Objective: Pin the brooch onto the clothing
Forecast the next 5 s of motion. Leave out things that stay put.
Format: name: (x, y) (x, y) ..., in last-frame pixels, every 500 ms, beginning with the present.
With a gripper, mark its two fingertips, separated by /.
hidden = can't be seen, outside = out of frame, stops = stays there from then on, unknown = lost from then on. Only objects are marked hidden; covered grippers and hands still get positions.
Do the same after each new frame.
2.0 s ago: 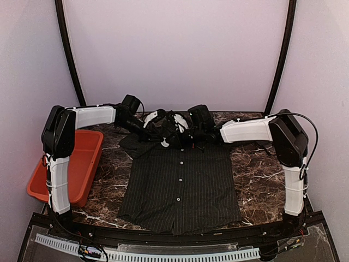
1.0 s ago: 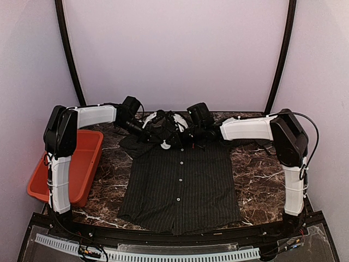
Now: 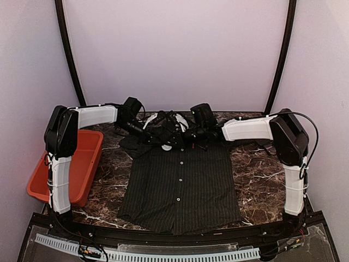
white round brooch: (166, 146) (167, 146) (166, 145) (166, 145) (167, 144) (170, 140) (170, 128) (168, 133) (165, 138) (163, 141) (162, 143)
robot's left gripper: (163, 144)/(163, 144) (164, 143)/(164, 143) (163, 143)/(163, 143) (163, 143)/(163, 143) (163, 143)/(163, 143) (155, 132)/(157, 140) (152, 133)/(157, 143) (154, 137)/(157, 144) (156, 142)/(157, 147) (157, 145)/(157, 146) (157, 146)/(157, 146)
robot's right gripper: (165, 143)/(167, 141) (166, 142)/(167, 141) (167, 143)/(168, 142) (167, 144)/(168, 143) (167, 144)/(167, 144) (171, 140)/(171, 140) (171, 124)/(171, 124) (170, 133)/(170, 133) (166, 136)/(166, 136) (165, 140)/(165, 140) (164, 140)/(164, 140)

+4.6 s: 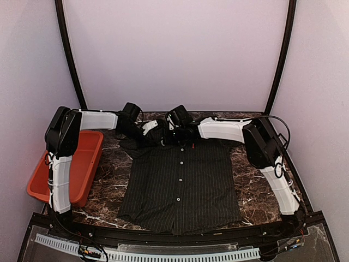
white round brooch: (163, 142) (162, 143) (161, 144) (161, 145) (161, 146) (161, 146) (162, 149) (162, 153) (162, 150) (165, 152) (166, 153)
black pinstriped shirt: (182, 179) (182, 179) (182, 179) (182, 179) (182, 180) (182, 180) (181, 181) (181, 182) (182, 183) (182, 185) (183, 186)
robot's left gripper: (157, 145)/(157, 146) (157, 146)/(157, 146) (157, 146)/(157, 146) (156, 146)/(156, 146) (156, 146)/(156, 146) (157, 146)/(157, 147) (156, 144)/(157, 148) (150, 129)/(155, 137) (151, 129)/(157, 137) (142, 122)/(152, 130) (149, 138)/(156, 148)
robot's right gripper: (165, 140)/(165, 140) (164, 141)/(164, 141) (163, 142)/(163, 142) (161, 145)/(161, 145) (162, 145)/(162, 145) (162, 145)/(162, 145) (162, 148)/(162, 148) (163, 152)/(163, 152) (163, 148)/(163, 148) (167, 150)/(167, 150) (167, 151)/(167, 151)

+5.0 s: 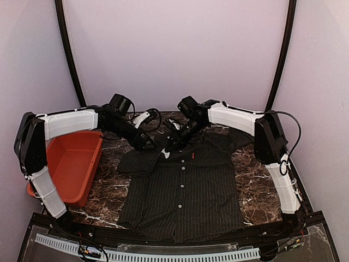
robot's left gripper: (149, 139)/(156, 148) (154, 147)/(158, 156) (157, 149)/(160, 156) (158, 150)/(161, 155) (159, 151)/(161, 156) (160, 152)/(161, 156) (161, 152)/(161, 155) (160, 152)/(161, 154) (160, 151)/(161, 153) (161, 150)/(161, 152) (161, 149)/(161, 151)

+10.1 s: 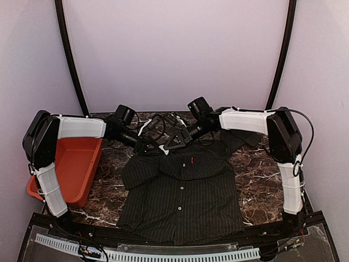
white round brooch: (164, 150) (165, 148) (164, 148) (164, 147) (164, 146) (164, 146) (165, 146) (165, 147) (167, 149) (170, 151) (173, 154)
robot's right gripper: (165, 149)/(165, 149) (166, 147)/(166, 147) (165, 146)/(165, 146) (165, 146)/(165, 146) (165, 146)/(165, 146) (165, 145)/(165, 145) (165, 145)/(165, 145) (165, 146)/(165, 146) (168, 146)/(168, 146) (171, 149)/(171, 149) (174, 151)/(174, 151)

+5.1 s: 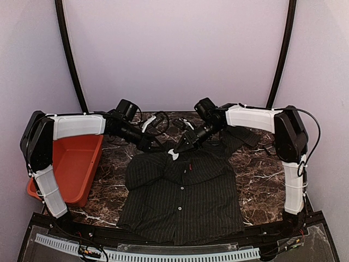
white round brooch: (173, 154) (175, 156) (177, 160) (178, 163) (179, 162) stops
robot's left gripper: (162, 148)/(164, 150) (166, 143)/(171, 151) (169, 154)/(173, 162) (172, 151)/(173, 156) (175, 158)/(175, 161) (175, 160)/(175, 163) (176, 159)/(176, 161) (177, 158)/(177, 160) (175, 158)/(174, 160) (178, 161)/(177, 161) (178, 161)/(177, 161)
robot's right gripper: (175, 152)/(175, 152) (175, 154)/(175, 154) (177, 157)/(177, 157) (179, 161)/(179, 161) (179, 161)/(179, 161) (179, 158)/(179, 158) stops

